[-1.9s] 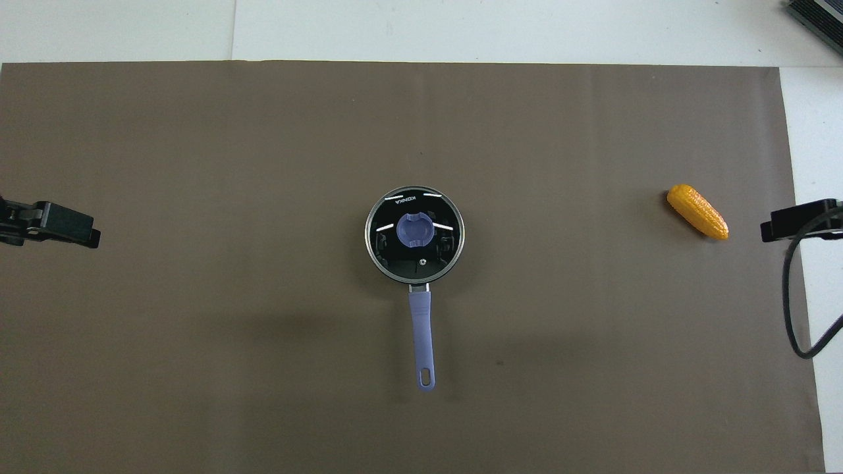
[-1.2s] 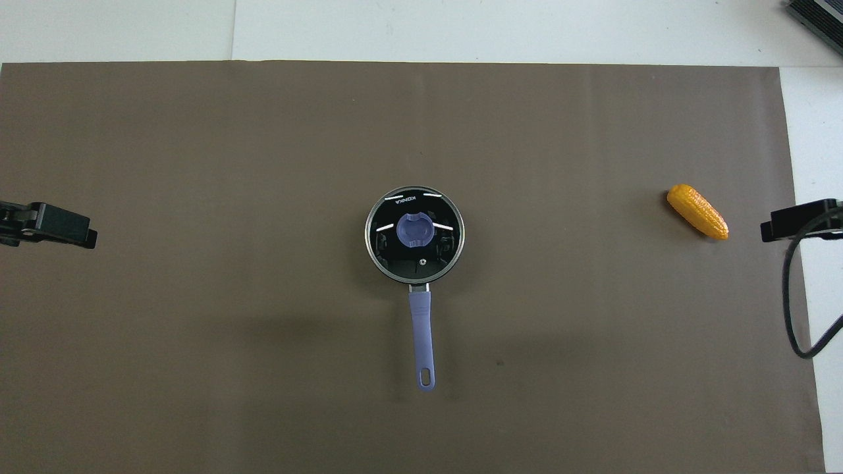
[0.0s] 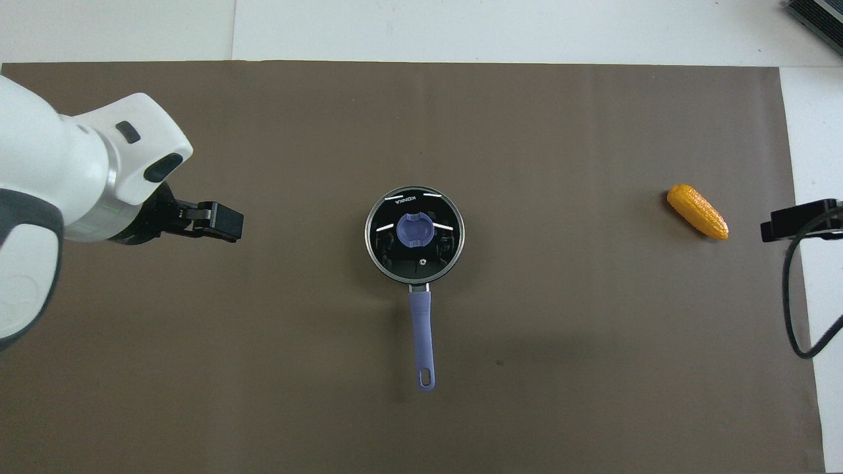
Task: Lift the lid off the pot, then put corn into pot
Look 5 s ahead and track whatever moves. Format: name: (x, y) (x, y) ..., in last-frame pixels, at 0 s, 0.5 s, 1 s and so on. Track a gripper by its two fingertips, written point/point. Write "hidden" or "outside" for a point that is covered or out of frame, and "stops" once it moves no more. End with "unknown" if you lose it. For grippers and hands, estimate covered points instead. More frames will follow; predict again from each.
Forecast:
glass lid with blue knob: (414, 234) (414, 234) (414, 234) (414, 234) (414, 234) (414, 234) (414, 234) (414, 234) (414, 234) (410, 233) (363, 210)
robot's left gripper: (226, 232)/(156, 228) (334, 226)/(271, 228) (407, 224)/(351, 229) (438, 223)/(385, 231) (438, 221)/(386, 229) (438, 217)/(387, 226) (436, 220)/(386, 229) (434, 221)/(389, 229) (423, 224)/(399, 229) (418, 223)/(395, 228) (376, 197)/(351, 203)
robot's right gripper: outside/(768, 232) outside/(768, 232) outside/(769, 232) (811, 211)/(741, 211) (781, 198)/(728, 212) (741, 189)/(705, 219) (720, 191)/(692, 225) (712, 188)/(684, 222) (704, 194)/(682, 222) (698, 202)/(686, 214) (705, 188)/(687, 196)

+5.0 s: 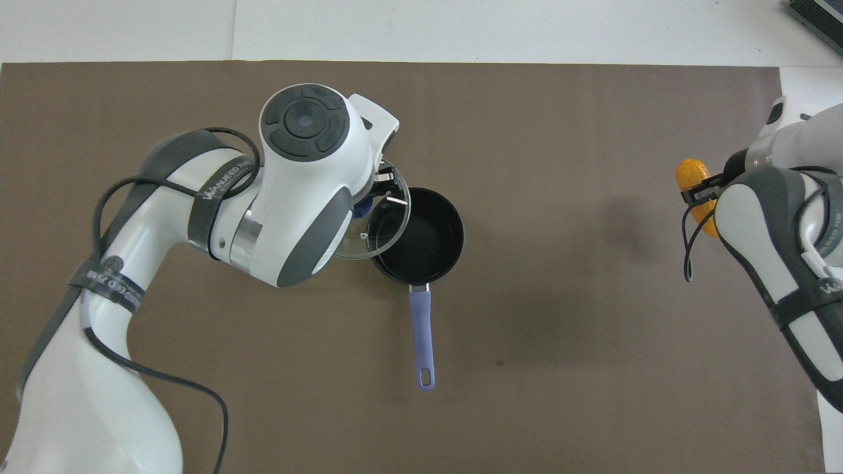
glass lid with blue knob: (361, 209) (283, 199) (209, 226) (180, 246) stops
yellow corn cob: (702, 199) (659, 207) (559, 213) (458, 221) (416, 229) (411, 234) (411, 239) (410, 241) hidden (408, 242) (408, 242)
robot's left gripper: (371, 196)/(346, 201) (293, 188)/(268, 192) (217, 219)/(193, 217) (187, 238)/(165, 235) (188, 243)/(166, 240) (194, 235)/(146, 227) (163, 202)/(105, 201) (114, 207)/(44, 207) (77, 217)/(1, 218) (70, 231)/outside (70, 232)/outside
robot's right gripper: (705, 188)/(686, 196) (666, 198)/(644, 201) (565, 208)/(543, 209) (474, 204)/(453, 202) (429, 217)/(408, 215) (428, 220)/(409, 218) (429, 230)/(410, 228) (424, 237)/(405, 235) (435, 240)/(395, 236) (450, 222)/(401, 215) (544, 179)/(488, 173)

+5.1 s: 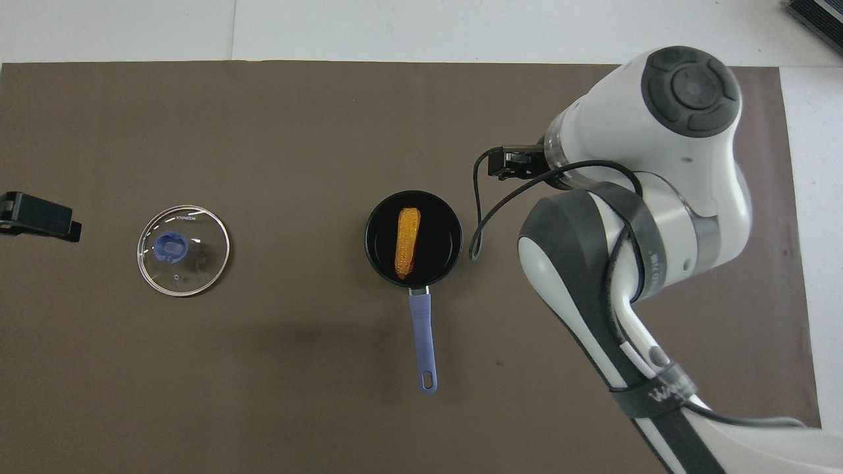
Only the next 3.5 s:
robot's right gripper: (562, 178)/(504, 173) (683, 185)/(619, 189) (750, 204)/(681, 208) (750, 213)/(682, 218) (791, 222)/(721, 225) (822, 213)/(746, 218) (829, 216)/(753, 220) outside/(763, 220)

